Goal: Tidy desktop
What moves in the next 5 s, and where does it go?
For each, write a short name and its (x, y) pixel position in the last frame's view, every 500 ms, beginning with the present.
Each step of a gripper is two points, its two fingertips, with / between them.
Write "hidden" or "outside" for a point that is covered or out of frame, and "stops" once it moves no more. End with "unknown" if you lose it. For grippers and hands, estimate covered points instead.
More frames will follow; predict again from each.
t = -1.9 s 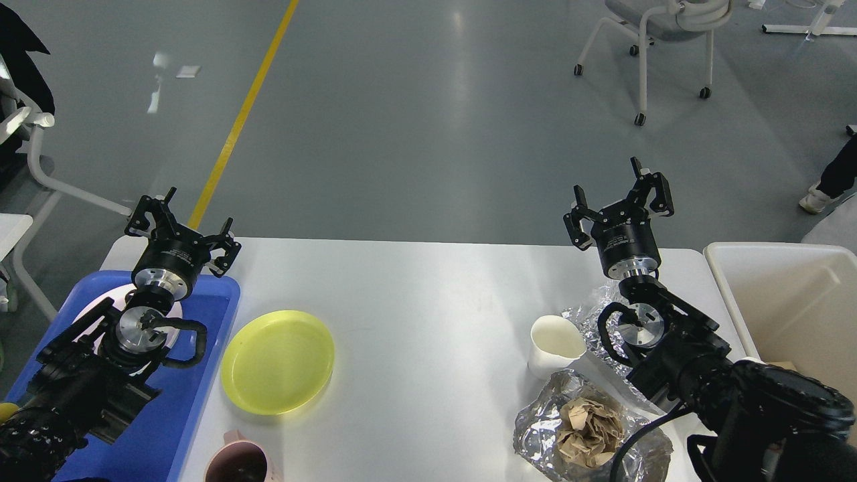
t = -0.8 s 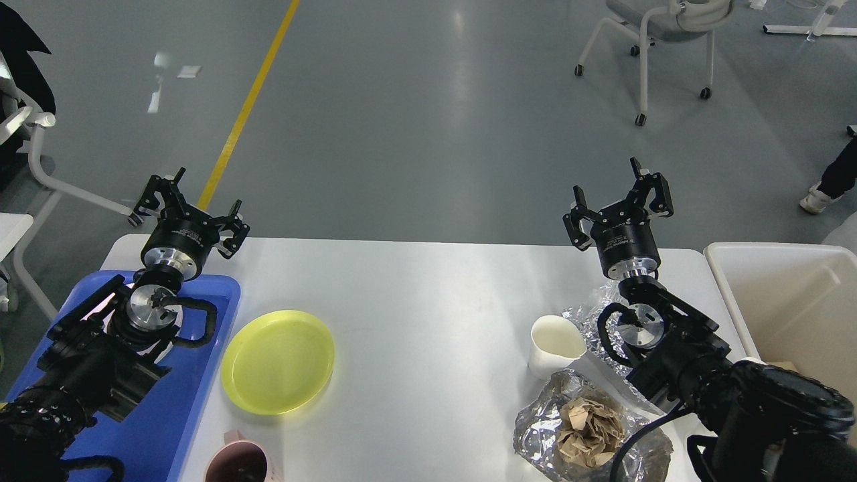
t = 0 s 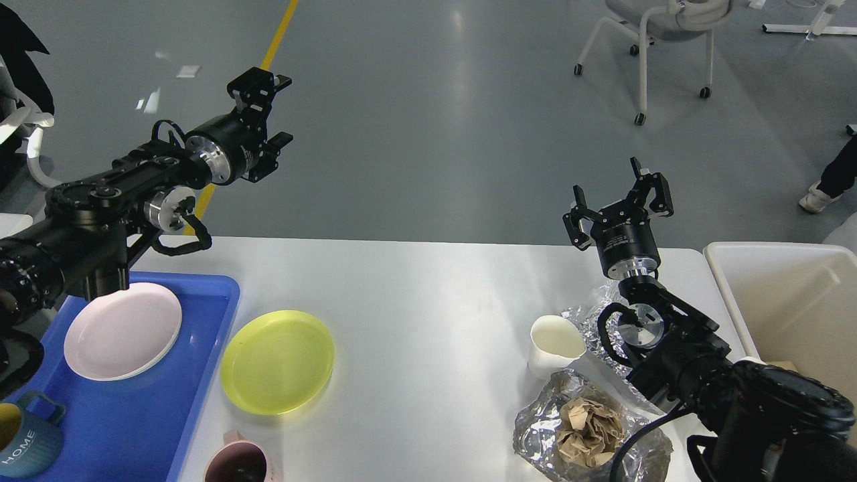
robot's left gripper: (288, 76)/(286, 128) outside/(249, 38) (280, 42)/(242, 76) (262, 213)/(208, 225) (284, 224)/(228, 229) (285, 229)/(229, 232) (287, 240)/(231, 243) (289, 247)/(234, 251) (296, 276)/(241, 281) (248, 412)/(186, 406) (229, 474)/(169, 460)

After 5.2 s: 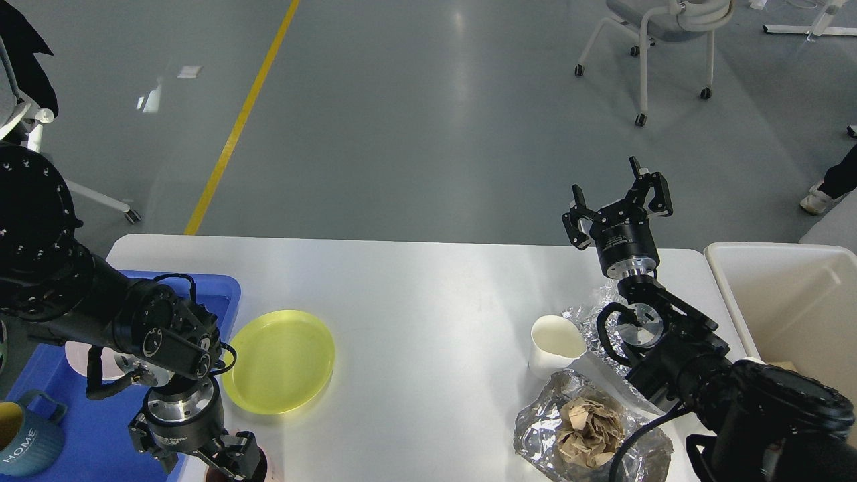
pink mug: (241, 465) (241, 465) (241, 465) (241, 465) (239, 465) (235, 467) (231, 450) (212, 390) (159, 355) (120, 417) (112, 440)
robot's left gripper: outside/(173, 467) (239, 481)/(182, 466) outside/(185, 471) outside/(194, 477) outside/(202, 478) outside (207, 461)/(207, 461) (180, 380)/(180, 380) (118, 375)/(118, 375) (77, 433)/(77, 433) (80, 459)/(79, 459)

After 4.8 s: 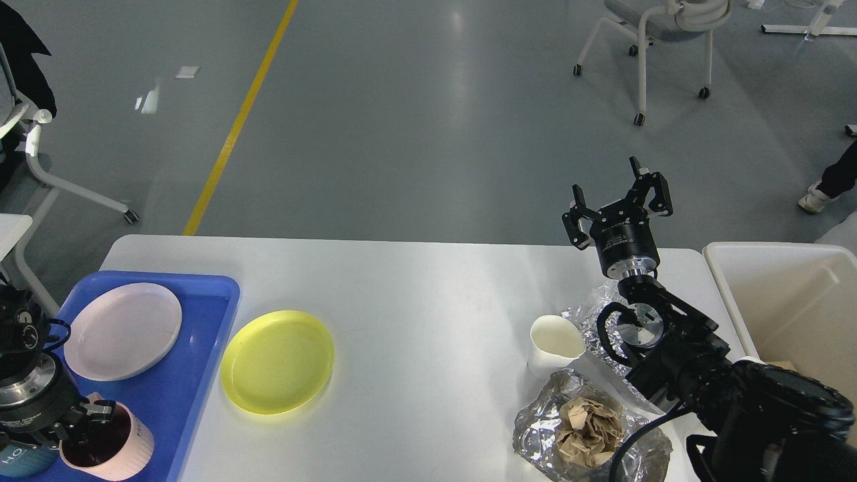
robot's left gripper: (74, 452)/(74, 452) (104, 445)/(70, 451) (109, 425)/(41, 438) (141, 301)/(78, 325) (237, 348)/(185, 374) (258, 374)/(215, 408) (256, 398)/(220, 427) (251, 406)/(232, 423) (248, 403)/(234, 415) (238, 404)/(236, 406) (244, 398)/(244, 398)

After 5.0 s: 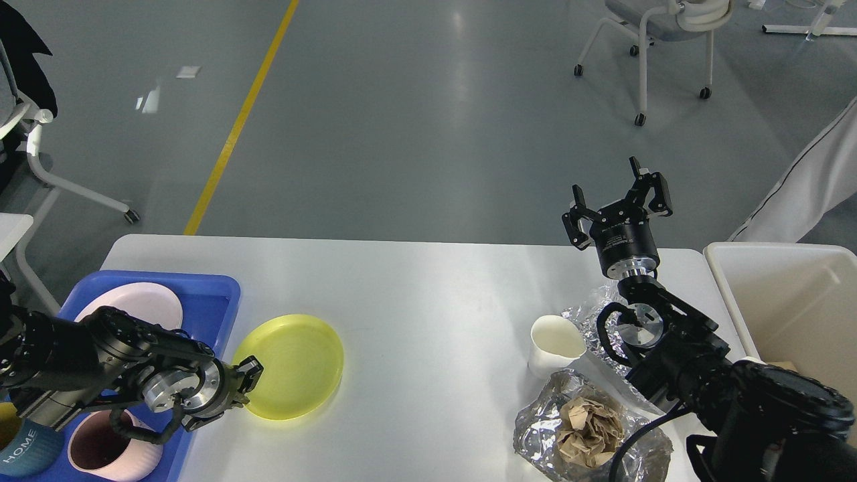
yellow plate: (288, 367) (289, 334) (259, 263) (130, 301) (90, 304) (87, 316) (100, 323) (123, 329) stops
robot's left gripper: (243, 398)/(243, 398) (233, 360)/(233, 360) (183, 268)/(183, 268) (60, 325)/(59, 325) (11, 345)/(9, 346) (29, 357)/(26, 359) (42, 348)/(33, 357) (76, 341)/(31, 382) (92, 284)/(61, 333) (93, 293)/(78, 346) (120, 242)/(143, 291)

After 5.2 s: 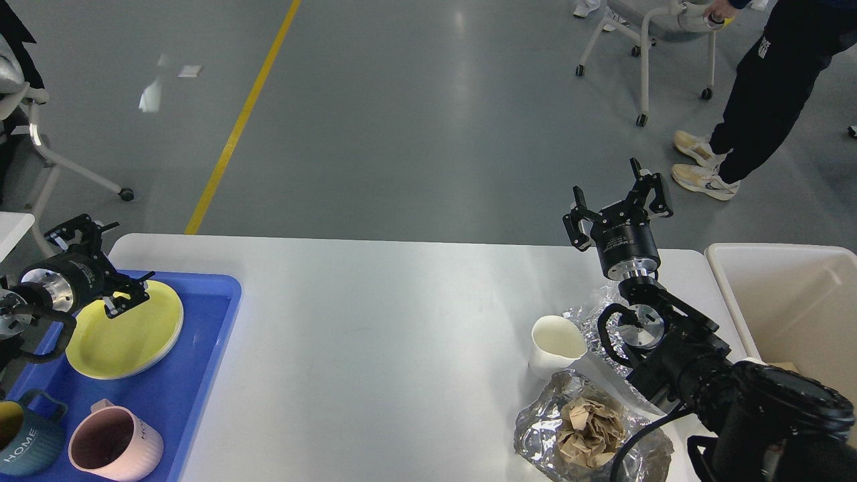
robot's left gripper: (110, 227)/(146, 270) (89, 200)/(133, 241) (140, 177)/(192, 208) (163, 186)/(214, 216) (185, 197)/(233, 227) (206, 215)/(246, 253) stops
robot's right gripper: (627, 156)/(575, 183) (626, 156)/(575, 182) (626, 156)/(575, 183) (626, 156)/(575, 182) (626, 156)/(575, 182) (626, 156)/(575, 182) (626, 156)/(575, 182) (608, 147)/(558, 174) outside/(567, 40) outside (534, 47)/(551, 101)

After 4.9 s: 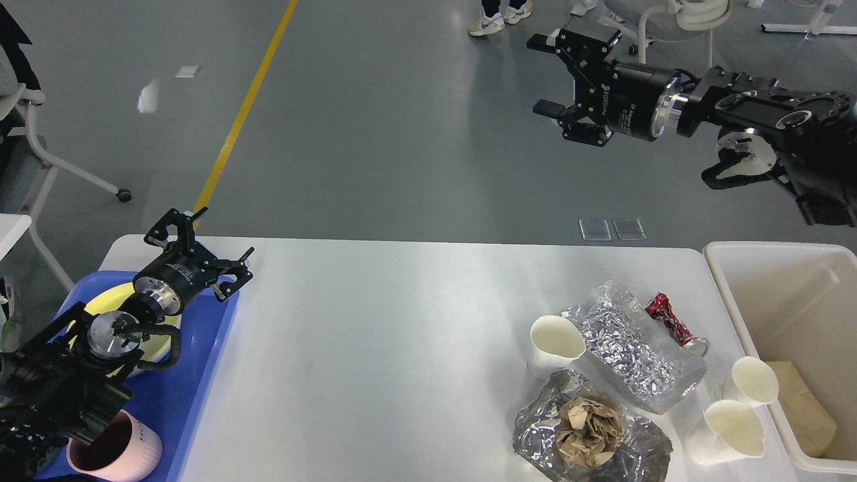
crumpled foil tray: (592, 432) (592, 432) (592, 432) (592, 432) (592, 432) (592, 432) (592, 432) (593, 432) (598, 427) (609, 418) (637, 391)
crumpled brown paper: (591, 431) (591, 431) (591, 431) (591, 431) (591, 431) (591, 431) (591, 431) (591, 430) (594, 424) (605, 403) (633, 369)
robot's right gripper: (526, 52)/(538, 108) (507, 148)/(548, 187) (509, 301)/(577, 310) (526, 310)/(594, 329) (570, 330)/(636, 356) (635, 425)/(696, 474) (612, 477)/outside outside outside outside (669, 476)/(669, 476)

